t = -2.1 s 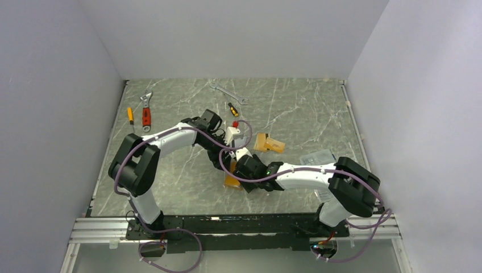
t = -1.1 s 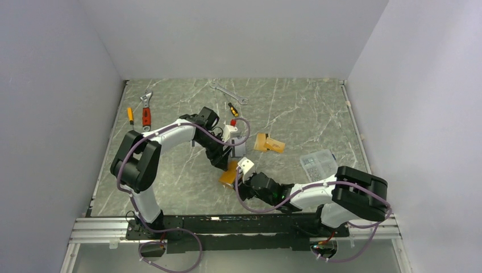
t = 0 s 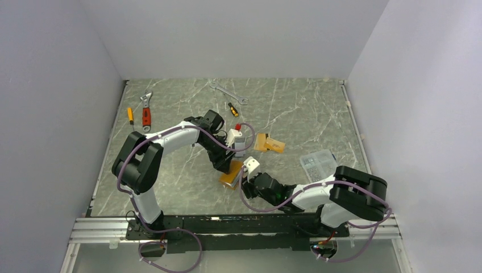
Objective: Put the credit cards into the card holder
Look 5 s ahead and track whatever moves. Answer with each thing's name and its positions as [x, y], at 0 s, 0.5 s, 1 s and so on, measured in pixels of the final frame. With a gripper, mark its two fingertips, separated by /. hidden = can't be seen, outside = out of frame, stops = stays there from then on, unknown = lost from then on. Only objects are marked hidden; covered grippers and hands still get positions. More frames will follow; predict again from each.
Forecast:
orange card holder: [231, 173] [229, 173] [236, 173] [241, 174] [241, 174] [240, 174] [239, 174] [240, 174] stops
robot's left gripper: [226, 164]/[229, 173] [226, 164]/[229, 173] [228, 166]/[231, 175] [232, 169]/[235, 179] [236, 166]/[238, 177] [233, 167]/[236, 177] [232, 167]/[235, 177] [232, 167]/[235, 177] [232, 167]/[235, 177] [231, 168]/[236, 177] [232, 174]/[238, 179]
robot's right gripper: [239, 184]/[246, 178] [239, 181]/[241, 179] [247, 177]/[248, 177] [254, 177]/[255, 177] [258, 176]/[261, 177] [248, 179]/[257, 177] [249, 175]/[258, 174] [254, 168]/[261, 169] [261, 171]/[268, 173] [259, 172]/[265, 175] [252, 160]/[262, 164]

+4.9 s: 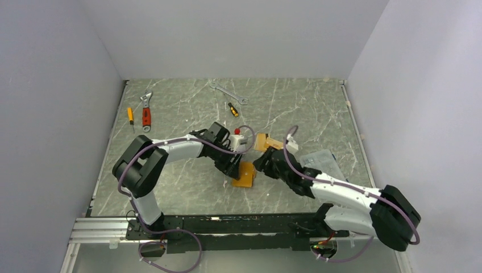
robot's left gripper: [232, 174]/[239, 179] [221, 162]/[229, 166] [216, 156]/[225, 164] [208, 149]/[219, 163] [191, 127]/[203, 142] [204, 140]/[204, 140] [186, 132]/[186, 133] [174, 130]/[181, 150] [209, 173]/[199, 192] [231, 172]/[219, 185] [242, 176]/[231, 181]
robot's right gripper: [254, 162]/[264, 166] [252, 167]/[262, 170] [247, 166]/[257, 168] [254, 171]/[257, 171] [258, 169]/[259, 169] [262, 169]/[262, 169] [263, 166]/[263, 166] [263, 166]/[263, 166] [262, 166]/[262, 166] [258, 165]/[259, 165] [257, 167]/[257, 168]

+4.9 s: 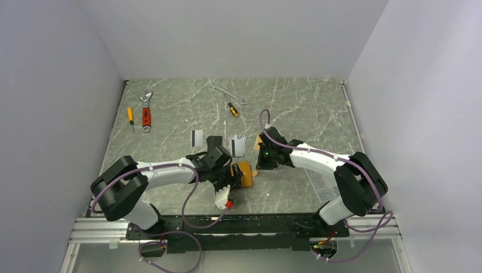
robot's right gripper: [257, 167]/[257, 167] [254, 168]/[255, 168] [247, 170]/[248, 170] [244, 173]/[244, 173] [246, 164]/[251, 164] [249, 173]/[254, 172] [250, 171]/[252, 171] [251, 168]/[252, 168] [245, 173]/[245, 173] [243, 174]/[243, 174] [242, 175]/[242, 175]

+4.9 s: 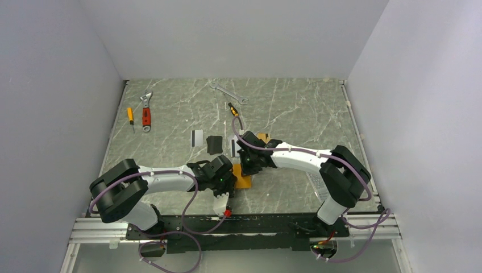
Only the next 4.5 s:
orange card holder: [242, 175] [242, 175] [242, 175] [242, 175] [243, 175] [245, 174] [250, 171] [253, 168] stops
robot's left gripper: [236, 180]/[233, 181] [235, 180]/[233, 181] [235, 181]/[233, 181] [234, 181]/[233, 181] [231, 180]/[222, 184] [218, 144]/[211, 162] [174, 125]/[188, 142] [157, 123]/[176, 133] [158, 145]/[176, 150] [155, 137]/[175, 143]
robot's right gripper: [242, 175]/[243, 175] [242, 177]/[242, 177] [242, 177]/[242, 177] [243, 178]/[243, 178] [242, 180]/[242, 180] [240, 177]/[241, 178] [234, 163]/[246, 164] [207, 125]/[225, 121] [289, 135]/[310, 135] [314, 134]/[335, 142]

